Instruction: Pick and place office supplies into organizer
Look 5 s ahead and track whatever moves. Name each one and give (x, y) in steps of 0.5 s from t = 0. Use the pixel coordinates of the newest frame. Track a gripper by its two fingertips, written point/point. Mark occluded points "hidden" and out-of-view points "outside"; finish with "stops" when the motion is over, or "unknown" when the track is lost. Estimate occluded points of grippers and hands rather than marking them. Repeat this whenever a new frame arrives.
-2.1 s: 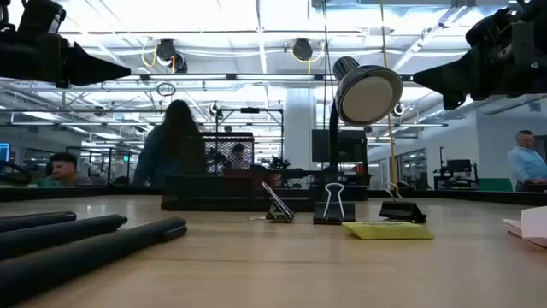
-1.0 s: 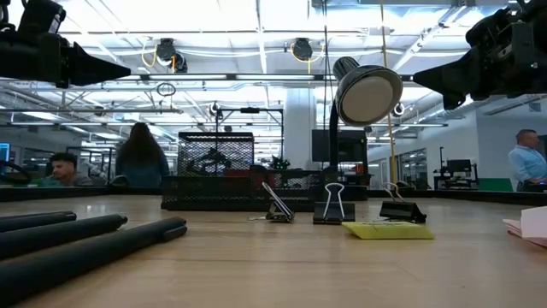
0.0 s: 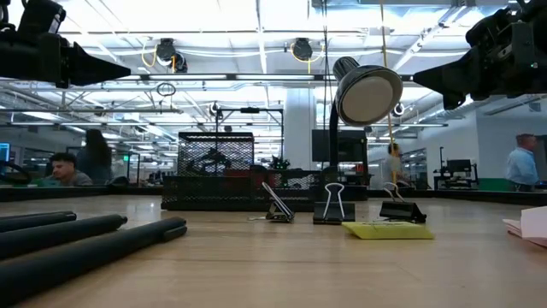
robot's left gripper: (131, 71)/(131, 71) (131, 71)/(131, 71) (131, 71)/(131, 71) (131, 71)/(131, 71) (131, 71)/(131, 71) (131, 71)/(131, 71) (131, 69)/(130, 68) (131, 69)/(130, 67) (131, 68)/(130, 67) (130, 54)/(130, 52) (130, 54)/(130, 52)
robot's right gripper: (417, 88)/(417, 88) (417, 88)/(417, 88) (417, 88)/(417, 88) (416, 84)/(416, 84) (416, 83)/(416, 83) (416, 70)/(416, 70) (416, 65)/(415, 66) (419, 43)/(419, 44) (436, 1)/(419, 15) (380, 18)/(367, 37) (340, 91)/(333, 110)

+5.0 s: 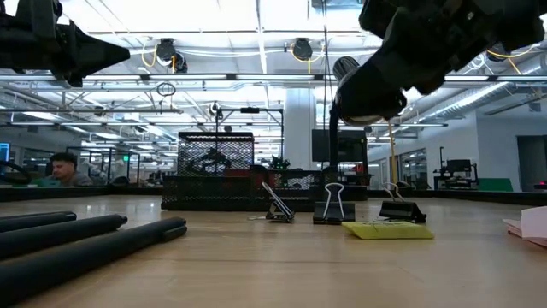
black binder clip with silver handles: (334, 209) (334, 209) (334, 209) (334, 209) (334, 209) (334, 209) (334, 209) (305, 173) (269, 128) (238, 98) (227, 133)
robot's right gripper: (339, 95)/(332, 113) (329, 142)/(326, 158) (334, 174)/(332, 184) (336, 173)/(334, 183) (334, 183)/(332, 190) (332, 185)/(331, 191) (334, 189)/(333, 194) (334, 190)/(333, 191) (306, 135)/(306, 135) (236, 81)/(236, 81) (222, 133)/(222, 133)

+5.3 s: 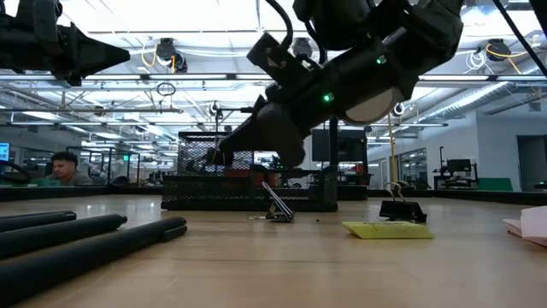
black binder clip with silver handles: (220, 154) (223, 170) (226, 188) (227, 195) stops
black binder clip with gold handles: (402, 208) (402, 208) (402, 208) (402, 208) (402, 208) (402, 208) (402, 208) (401, 208) (399, 208) (394, 201) (344, 155)
robot's right gripper: (228, 147)/(228, 147) (231, 159)/(231, 159) (232, 162)/(233, 160) (236, 96)/(238, 94) (344, 115)/(338, 112) (381, 162)/(371, 153) (393, 170)/(381, 162) (395, 189)/(387, 180) (393, 194)/(386, 186) (389, 190)/(388, 189) (336, 140)/(336, 140)

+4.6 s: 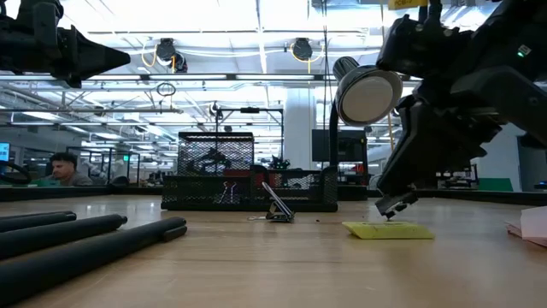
black binder clip with gold handles: (393, 199) (332, 144) (255, 74) (219, 143) (201, 177) (200, 192) stops
robot's right gripper: (386, 189)/(386, 188) (321, 124)/(321, 124) (252, 66)/(252, 66) (213, 126)/(213, 126) (207, 163)/(207, 163) (212, 170)/(213, 169) (212, 133)/(216, 129) (274, 96)/(261, 99) (279, 144)/(257, 148) (280, 175)/(256, 176) (283, 205)/(263, 205)

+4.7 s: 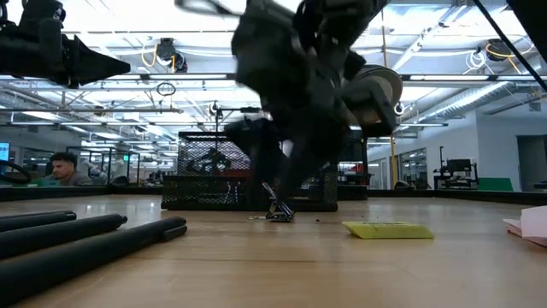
dark metallic binder clip: (278, 210) (276, 207) (247, 160) (212, 111) (212, 118) (222, 138) (223, 153) (223, 167) (223, 180) (224, 193) (224, 193)
robot's right gripper: (284, 199)/(260, 199) (277, 203)/(268, 203) (258, 180)/(258, 180) (194, 81)/(194, 80) (209, 116)/(209, 116) (219, 131)/(219, 131) (218, 142)/(218, 142) (221, 164)/(221, 164) (216, 160)/(219, 156) (261, 99)/(258, 98) (371, 180)/(345, 181)

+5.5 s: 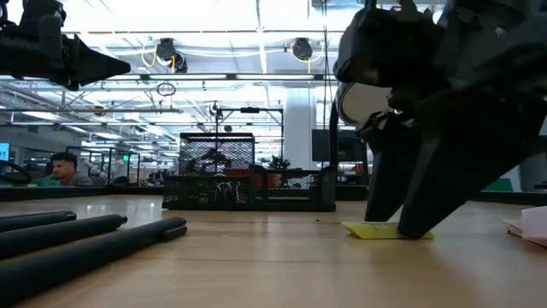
yellow sticky note: (388, 230) (385, 230) (385, 230) (383, 230) (365, 216) (300, 146) (228, 90) (212, 122) (211, 140) (211, 158) (210, 169)
robot's right gripper: (406, 231)/(377, 223) (418, 263)/(390, 252) (436, 280)/(413, 264) (400, 251)/(390, 245) (374, 225)/(364, 219) (302, 133)/(299, 131) (230, 94)/(232, 94) (215, 136)/(217, 135) (221, 153)/(223, 151) (224, 162)/(226, 161) (221, 175)/(223, 173)

